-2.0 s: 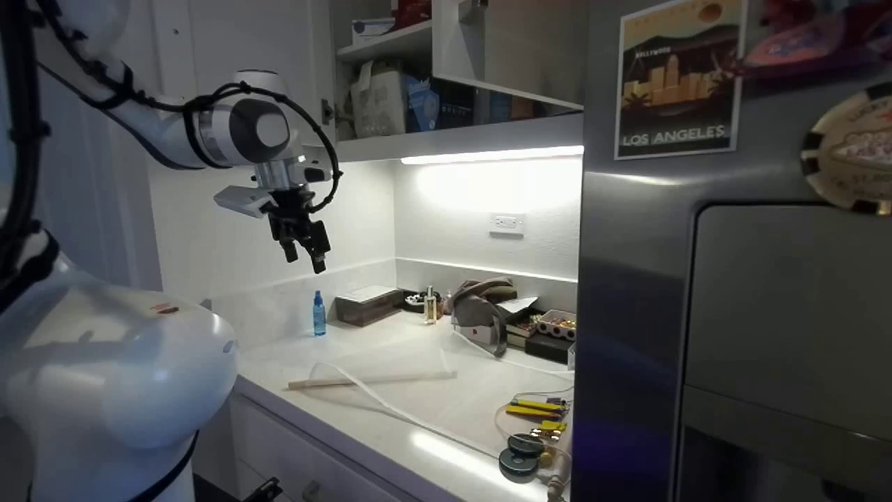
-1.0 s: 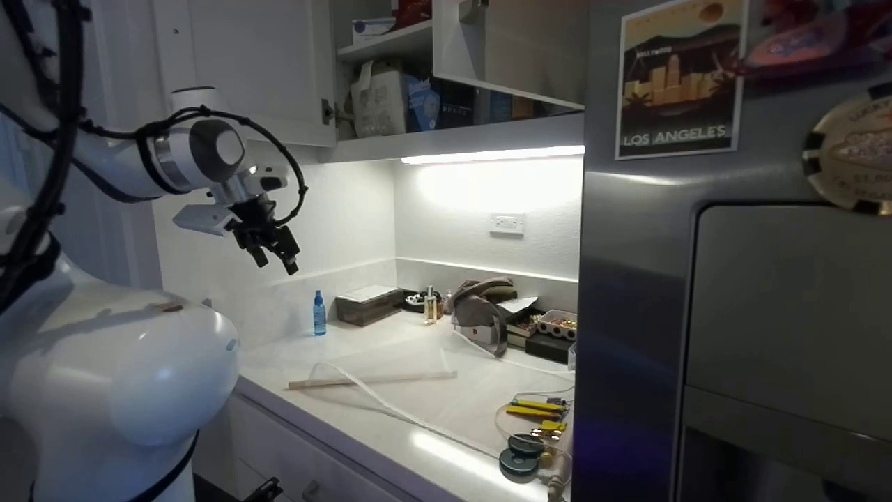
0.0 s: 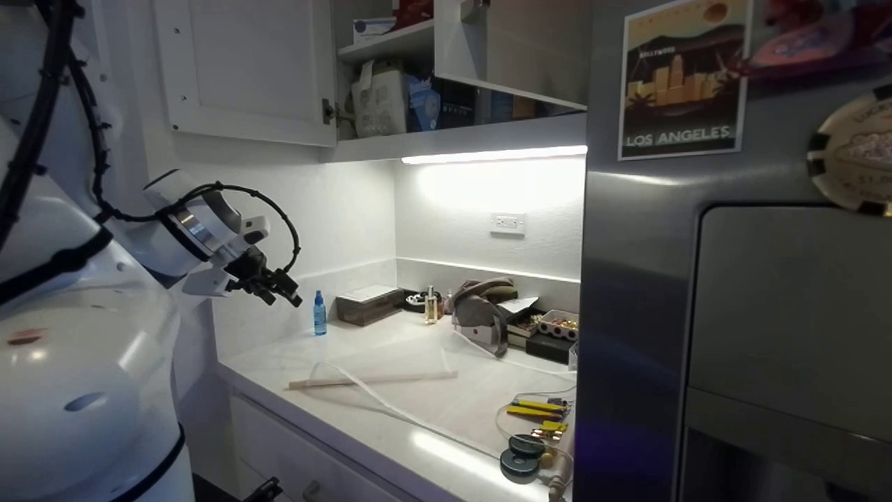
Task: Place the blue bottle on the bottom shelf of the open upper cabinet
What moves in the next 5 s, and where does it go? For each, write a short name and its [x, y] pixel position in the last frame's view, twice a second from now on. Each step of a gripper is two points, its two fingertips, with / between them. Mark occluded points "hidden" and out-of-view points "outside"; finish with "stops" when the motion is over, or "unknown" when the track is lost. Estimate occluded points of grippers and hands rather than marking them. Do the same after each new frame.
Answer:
blue bottle: [319, 315] [319, 315] [319, 315] [319, 315] [319, 315] [321, 314] [327, 303] [332, 290] [332, 275] [333, 261] [357, 249]
gripper: [298, 303]/[273, 301] [305, 307]/[279, 303] [317, 321]/[291, 315] [335, 318]/[309, 315] [344, 318]/[319, 315] [339, 316]/[325, 313] [335, 311]/[333, 311] [342, 290]/[340, 290] [330, 273]/[327, 273] [332, 265]/[330, 265] [374, 261]/[372, 261]

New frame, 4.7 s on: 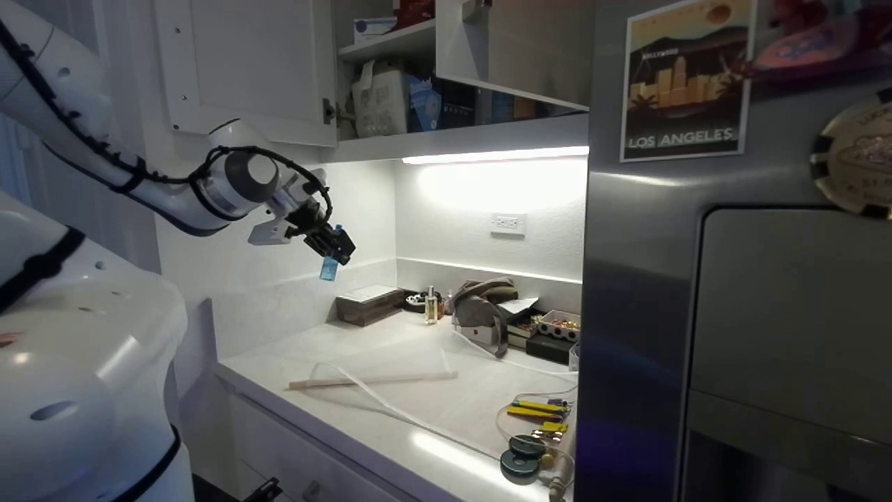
blue bottle: [333, 254] [375, 243] [371, 213] [356, 182] [358, 154] [376, 140] [389, 138] [402, 136] [415, 175] [428, 251] [431, 349]
gripper: [350, 263]/[348, 263] [391, 255]/[389, 255] [385, 224]/[383, 223] [372, 192]/[370, 192] [373, 156]/[371, 156] [405, 141]/[404, 141] [429, 138]/[427, 138] [427, 139]/[425, 139] [445, 114]/[443, 114] [456, 103]/[455, 104] [460, 95]/[459, 95]

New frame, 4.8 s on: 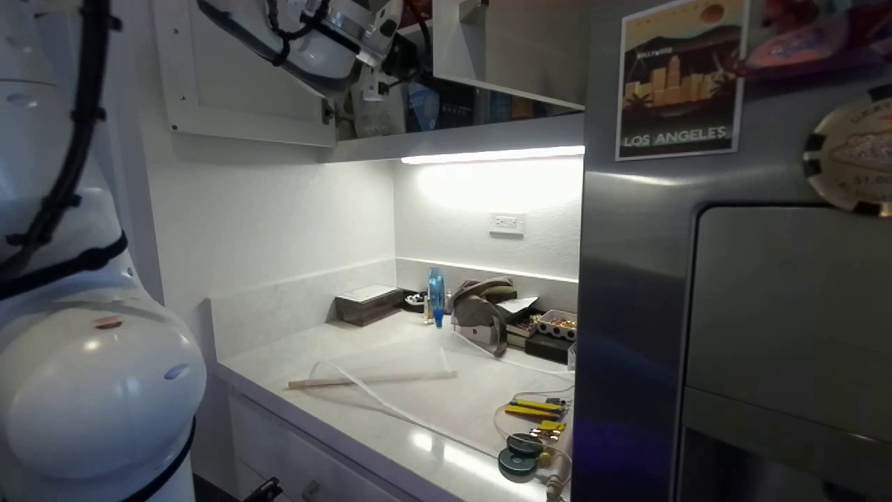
blue bottle: [436, 296] [426, 402] stops
gripper: [459, 94]/[457, 94] [456, 124]/[454, 124] [453, 127]/[451, 128] [440, 138]/[437, 139] [438, 118]/[431, 123] [427, 128]/[403, 144] [407, 168]/[377, 182] [403, 211]/[373, 219] [407, 241]/[372, 248] [409, 244]/[373, 251] [385, 256]/[363, 263]

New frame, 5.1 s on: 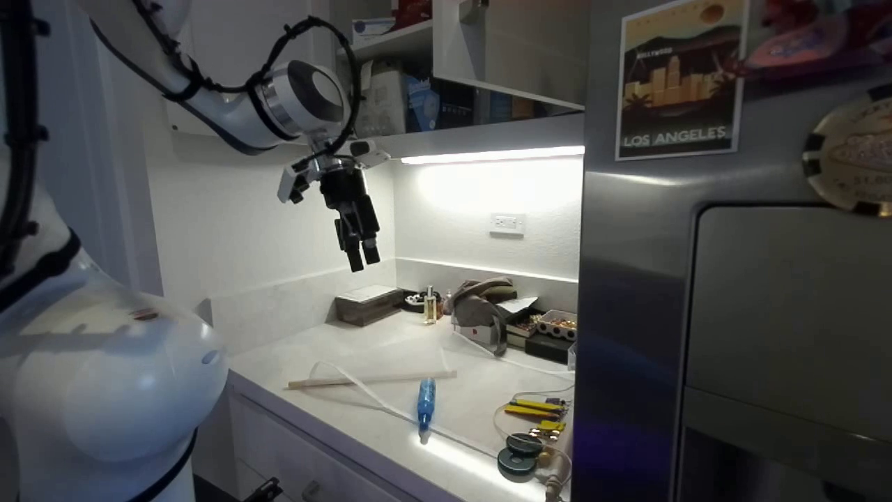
gripper: [376, 262]/[360, 269] [358, 310]/[362, 313] [340, 350]/[368, 347] [345, 355]/[388, 348] [374, 363]/[423, 353] [399, 372]/[449, 364] [400, 378]/[449, 372] [401, 382]/[450, 377] [406, 391]/[456, 385] [380, 388]/[427, 383] [377, 394]/[425, 389]

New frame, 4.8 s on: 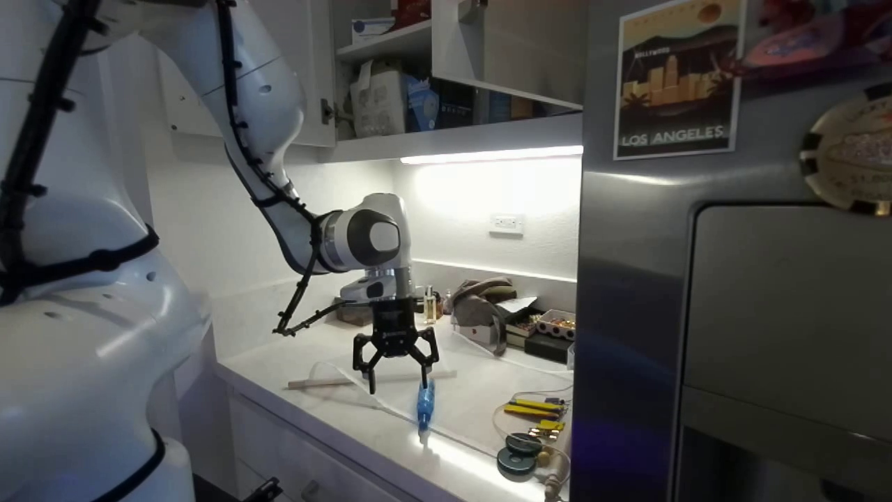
clear plastic bag with beige strip: [374, 368] [374, 368] [374, 368] [380, 367] [388, 367] [392, 367] [392, 367] [390, 369] stops
gripper: [377, 391]/[425, 386] [382, 397]/[429, 392] [397, 405]/[443, 399] [411, 414]/[439, 411] [435, 410]/[438, 409] [420, 406]/[447, 400] [421, 407]/[442, 402] [425, 406]/[442, 401] [421, 394]/[438, 390] [399, 385]/[437, 377] [396, 385]/[438, 377]

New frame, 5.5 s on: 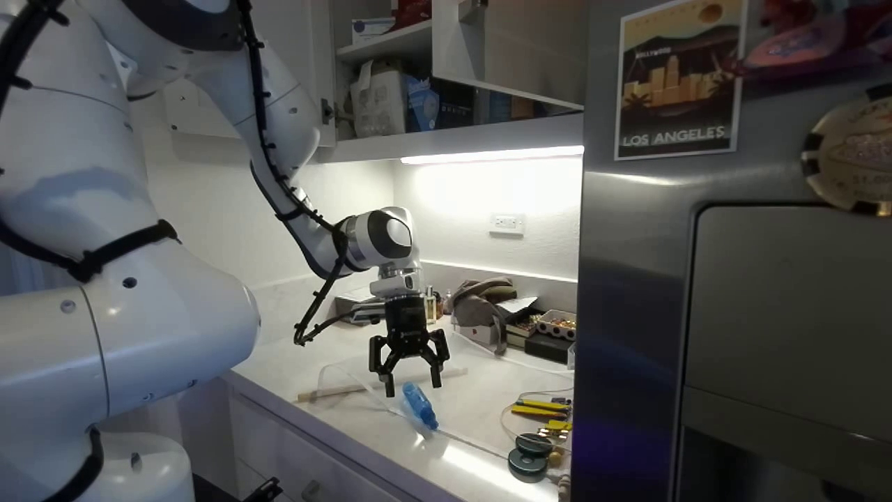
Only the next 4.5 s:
blue bottle: [420, 406] [420, 406] [419, 406] [413, 408] [420, 395] [421, 355] [413, 312] [414, 297] [428, 304] [444, 324]
gripper: [395, 396]/[437, 386] [394, 402]/[436, 392] [398, 409]/[432, 400] [409, 410]/[425, 405] [411, 407]/[427, 403] [424, 355]/[438, 352] [411, 306]/[424, 304] [410, 287]/[424, 286] [423, 293]/[437, 294] [440, 313]/[453, 314]

